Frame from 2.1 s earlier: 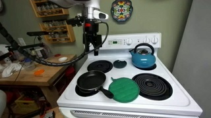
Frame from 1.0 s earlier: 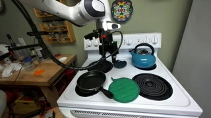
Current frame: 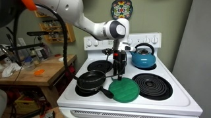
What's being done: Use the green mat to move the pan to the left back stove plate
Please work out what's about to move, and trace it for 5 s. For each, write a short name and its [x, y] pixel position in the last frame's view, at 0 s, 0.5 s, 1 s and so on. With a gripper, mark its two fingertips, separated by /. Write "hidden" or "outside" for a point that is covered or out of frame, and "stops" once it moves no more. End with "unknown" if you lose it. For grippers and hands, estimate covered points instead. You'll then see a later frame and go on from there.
round green mat: [124, 89] [124, 89] [124, 89] [124, 90] [125, 91] [123, 82] [116, 75] [109, 75] [103, 76] [104, 78] [104, 78]
gripper: [120, 80]/[115, 76] [123, 79]/[119, 75] [126, 81]/[123, 77] [125, 81]/[123, 79] [124, 81]/[123, 81] [121, 70]/[121, 69] [113, 63]/[113, 63] [103, 62]/[102, 62] [100, 65]/[100, 65] [101, 68]/[98, 68] [103, 65]/[96, 65]

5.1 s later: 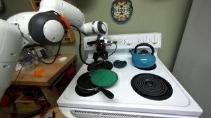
gripper: [103, 65]/[96, 64] [107, 63]/[98, 63] [107, 62]/[98, 62] [106, 65]/[96, 66] [107, 65]/[97, 66] [107, 66]/[97, 67] [106, 69]/[95, 71] [109, 75]/[98, 77] [112, 78]/[100, 80] [109, 80]/[102, 81] [106, 81]/[105, 81]

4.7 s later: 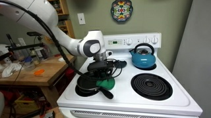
round green mat: [105, 81] [104, 81] [103, 81] [103, 80] [102, 78] [104, 74] [105, 71] [105, 69] stops
black frying pan: [93, 82] [91, 81] [91, 80] [91, 76] [92, 72] [96, 68] [97, 67] stops
gripper: [108, 80]/[103, 81] [105, 81]/[105, 81] [105, 81]/[105, 81] [104, 79]/[104, 79] [104, 77]/[104, 77] [106, 75]/[106, 75] [106, 72]/[106, 72] [106, 70]/[106, 70] [106, 70]/[106, 70] [108, 70]/[104, 68] [110, 68]/[103, 65]

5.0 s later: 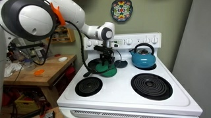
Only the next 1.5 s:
gripper: [110, 68]/[103, 65] [107, 66]/[105, 66] [105, 63]/[104, 63] [102, 55]/[96, 55]

